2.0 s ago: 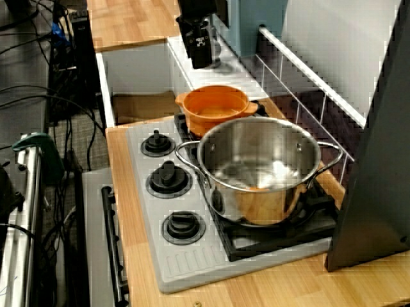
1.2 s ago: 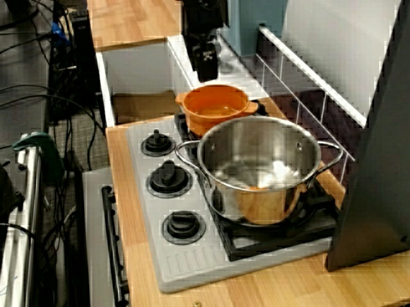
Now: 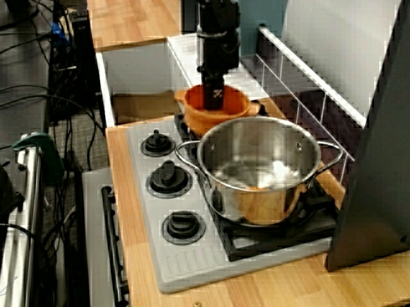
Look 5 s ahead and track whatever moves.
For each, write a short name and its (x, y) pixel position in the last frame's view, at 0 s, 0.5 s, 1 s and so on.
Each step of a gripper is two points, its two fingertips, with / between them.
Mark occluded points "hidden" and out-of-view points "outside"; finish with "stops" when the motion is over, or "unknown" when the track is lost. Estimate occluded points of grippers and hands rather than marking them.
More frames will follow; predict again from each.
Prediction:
orange two-handled pot: (216, 111) (209, 83) (199, 52) (198, 24) (215, 4) (228, 10) (223, 10) (216, 10) (209, 16) (203, 17) (196, 19)
black robot gripper: (213, 108)/(213, 104) (206, 79)/(206, 75) (196, 44)/(195, 41) (194, 15)/(193, 13) (210, 0)/(209, 0) (222, 5)/(222, 1) (218, 6)/(217, 2) (211, 6)/(210, 2) (205, 12)/(204, 8) (199, 12)/(197, 8) (193, 12)/(191, 8)

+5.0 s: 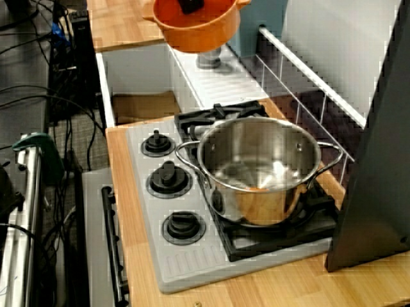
orange two-handled pot: (196, 19) (200, 16) (209, 12) (213, 7) (211, 1) (212, 2) (213, 2) (212, 13) (218, 15) (231, 39) (236, 67)
black robot gripper: (193, 12)/(191, 8) (193, 10)/(192, 6) (193, 10)/(192, 6) (196, 2)/(193, 1) (195, 0)/(192, 0) (195, 0)/(192, 0) (195, 0)/(192, 0) (194, 10)/(191, 7) (201, 14)/(199, 10) (215, 34)/(212, 30) (220, 57)/(217, 52)

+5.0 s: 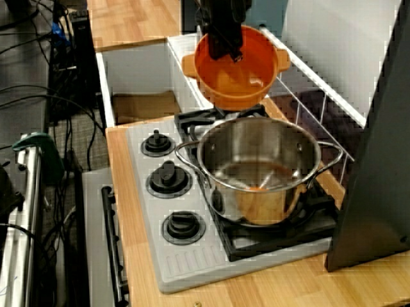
orange two-handled pot: (236, 67) (234, 68) (232, 69) (229, 70) (226, 70) (225, 58) (221, 62) (221, 80) (224, 99) (222, 108) (220, 113)
black robot gripper: (220, 57)/(217, 52) (218, 58)/(216, 53) (216, 59)/(214, 54) (213, 59)/(211, 54) (210, 59)/(208, 54) (212, 53)/(209, 48) (209, 59)/(207, 55) (211, 78)/(209, 73) (213, 96)/(211, 91) (212, 104)/(208, 98) (215, 112)/(202, 97)

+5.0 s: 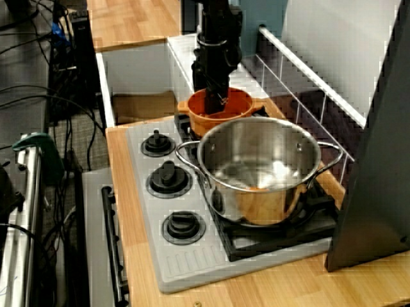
black robot gripper: (215, 112)/(202, 97) (213, 104)/(198, 88) (208, 87)/(192, 72) (214, 70)/(200, 56) (231, 70)/(218, 54) (236, 78)/(225, 61) (234, 93)/(227, 74) (238, 122)/(232, 100) (240, 155)/(233, 131) (242, 161)/(235, 137) (243, 167)/(237, 143)

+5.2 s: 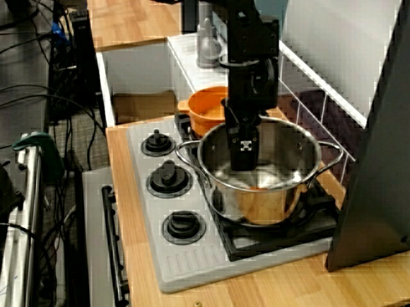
large stainless steel pot: (258, 169) (258, 171) (258, 172) (258, 173) (261, 166) (262, 162) stops
black robot gripper: (244, 169)/(238, 145) (244, 184)/(238, 159) (246, 194)/(240, 169) (250, 202)/(243, 178) (258, 187)/(249, 165) (260, 173)/(249, 150) (259, 169)/(246, 144) (258, 145)/(244, 121) (253, 105)/(238, 83) (240, 84)/(224, 64) (235, 68)/(219, 49)

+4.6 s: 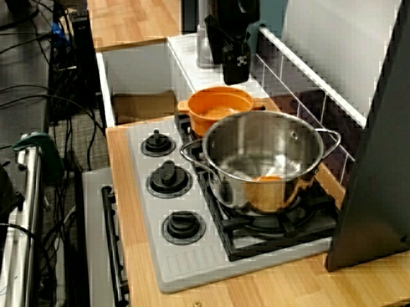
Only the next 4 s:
black robot gripper: (236, 82)/(221, 63) (235, 70)/(219, 50) (236, 76)/(221, 57) (237, 83)/(222, 63) (238, 102)/(224, 79) (245, 118)/(231, 95) (249, 134)/(235, 109) (245, 140)/(235, 121) (244, 138)/(240, 130)

